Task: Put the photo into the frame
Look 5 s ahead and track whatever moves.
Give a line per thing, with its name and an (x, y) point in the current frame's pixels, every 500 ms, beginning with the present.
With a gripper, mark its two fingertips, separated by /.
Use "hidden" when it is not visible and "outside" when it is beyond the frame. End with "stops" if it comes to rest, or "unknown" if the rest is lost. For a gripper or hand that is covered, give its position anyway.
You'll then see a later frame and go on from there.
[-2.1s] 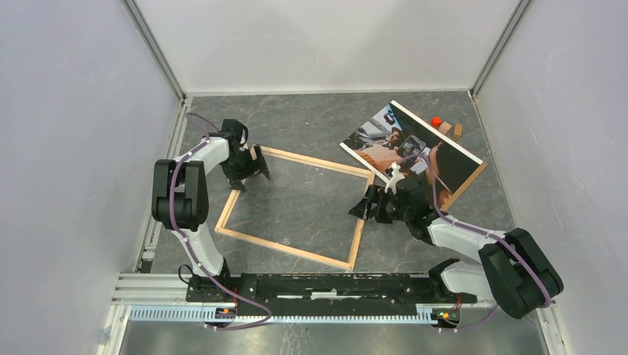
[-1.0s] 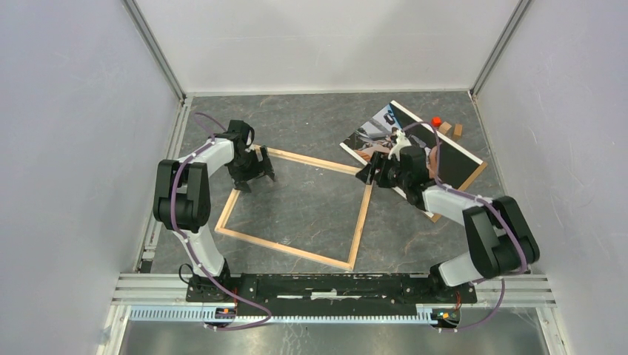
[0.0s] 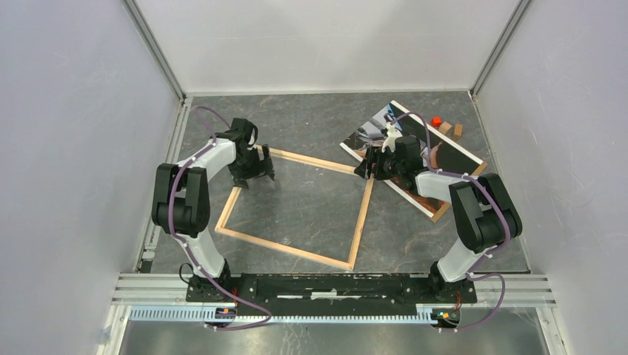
robot's left gripper: (249, 187)/(272, 179) (241, 186)/(265, 180) (247, 191)/(271, 184) (256, 193)/(279, 185) (257, 193)/(279, 185) (261, 192)/(284, 185) (232, 174)/(250, 171) (231, 181)/(242, 180) (235, 183)/(240, 183) (232, 175)/(237, 175) (230, 170)/(236, 170)
robot's right gripper: (356, 170)/(371, 170) (357, 172)/(371, 171) (357, 173)/(370, 172) (357, 184)/(368, 184) (360, 188)/(369, 189) (361, 188)/(371, 190) (367, 191)/(378, 192) stops

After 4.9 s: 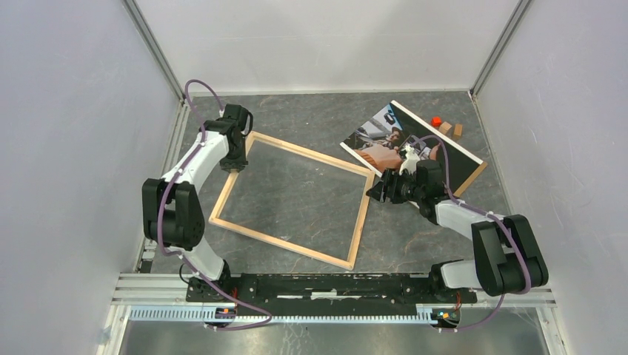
clear pane: (297, 199) (299, 198) (300, 201) (302, 203) (303, 203) (310, 203) (327, 200) (327, 200) (322, 199) (322, 199) (323, 193)
robot's left gripper: (230, 171)/(236, 170) (232, 161)/(237, 160) (238, 154)/(238, 154) (254, 177)/(271, 172) (285, 156)/(305, 156) (293, 155)/(314, 158) (293, 167)/(316, 168) (293, 170)/(316, 169) (309, 169)/(331, 173) (309, 168)/(331, 173) (304, 158)/(329, 164)
robot's right gripper: (367, 192)/(381, 192) (357, 207)/(372, 201) (346, 211)/(362, 196) (368, 208)/(386, 206) (363, 218)/(367, 219) (366, 209)/(366, 209) (384, 209)/(384, 209) (376, 211)/(386, 215) (370, 205)/(374, 210) (369, 207)/(371, 213) (372, 197)/(372, 197)

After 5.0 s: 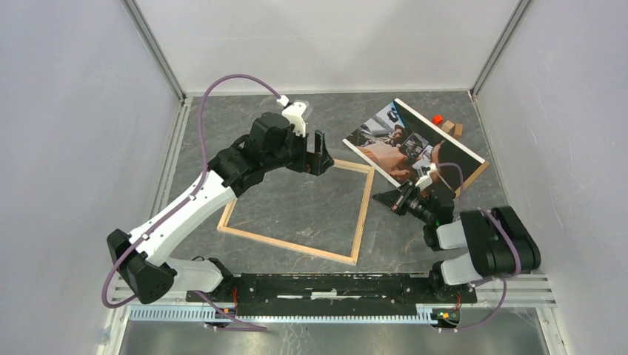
clear pane: (323, 192) (323, 166) (298, 154) (287, 150) (284, 160) (286, 183) (292, 196) (292, 198) stops
robot's left gripper: (308, 154)/(333, 161) (300, 142)/(326, 154) (271, 134)/(296, 147) (279, 136)/(303, 149) (273, 135)/(298, 147) (281, 137)/(308, 149) (291, 140)/(318, 151) (295, 139)/(322, 150) (294, 139)/(322, 150) (283, 135)/(311, 144) (282, 135)/(311, 144)
robot's right gripper: (373, 195)/(373, 195) (374, 163)/(374, 163) (337, 132)/(337, 132) (311, 140)/(311, 140) (314, 145)/(314, 145) (327, 180)/(327, 180) (340, 188)/(340, 188) (341, 192)/(341, 192) (344, 193)/(344, 193) stops

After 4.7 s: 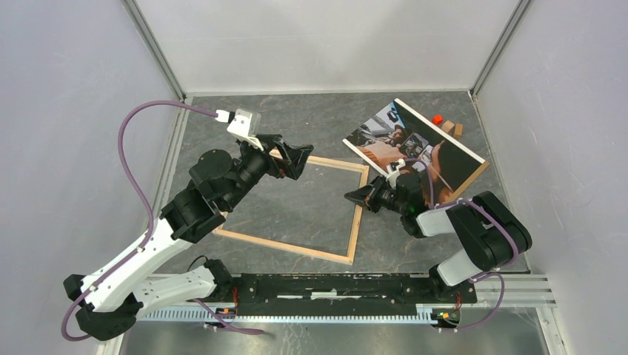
robot's right gripper: (346, 195)/(346, 195) (347, 196)/(347, 196) (347, 197)/(347, 197) (346, 194)/(346, 194) (345, 195)/(345, 195) (343, 190)/(352, 194) (349, 192)/(366, 195) (340, 184)/(361, 182) (345, 210)/(368, 204) (327, 222)/(347, 216) (373, 189)/(397, 191)

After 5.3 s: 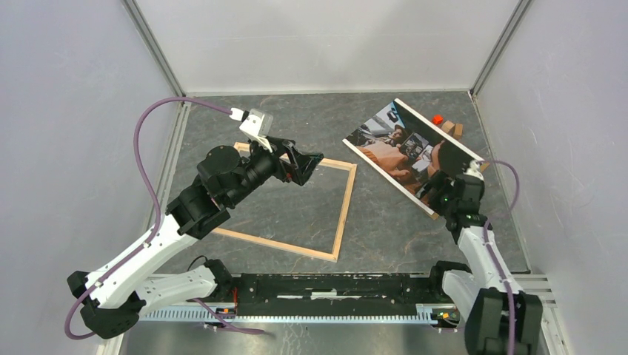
robot's right gripper: (415, 189)/(435, 203) (419, 193)/(433, 210) (420, 191)/(428, 206) (427, 179)/(430, 191) (422, 187)/(425, 200) (417, 188)/(435, 193) (400, 199)/(417, 186) (411, 198)/(419, 187) stops

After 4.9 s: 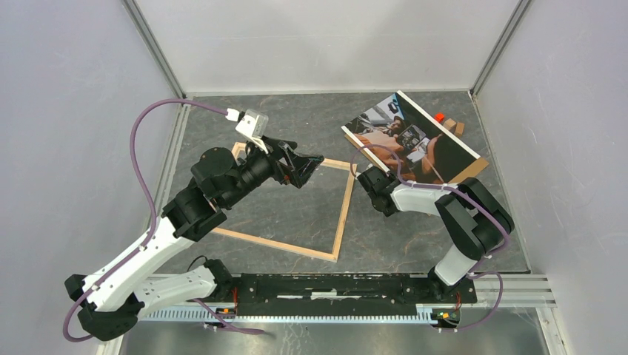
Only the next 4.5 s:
printed photo: (411, 144) (411, 144) (411, 144) (411, 144) (411, 144) (411, 143) (411, 143) (368, 137) (279, 129) (263, 147)
robot's left gripper: (297, 143)/(322, 155) (298, 143)/(322, 155) (298, 143)/(322, 155) (298, 143)/(322, 155) (298, 143)/(322, 155) (299, 144)/(323, 156) (299, 144)/(323, 156) (286, 141)/(310, 153) (265, 137)/(289, 148) (264, 137)/(289, 149)
robot's right gripper: (412, 194)/(417, 187) (411, 196)/(416, 188) (414, 195)/(420, 188) (413, 200)/(419, 192) (418, 198)/(423, 191) (421, 196)/(425, 189) (425, 192)/(427, 190) (423, 182)/(423, 182) (345, 156)/(345, 156) (340, 169)/(340, 169)

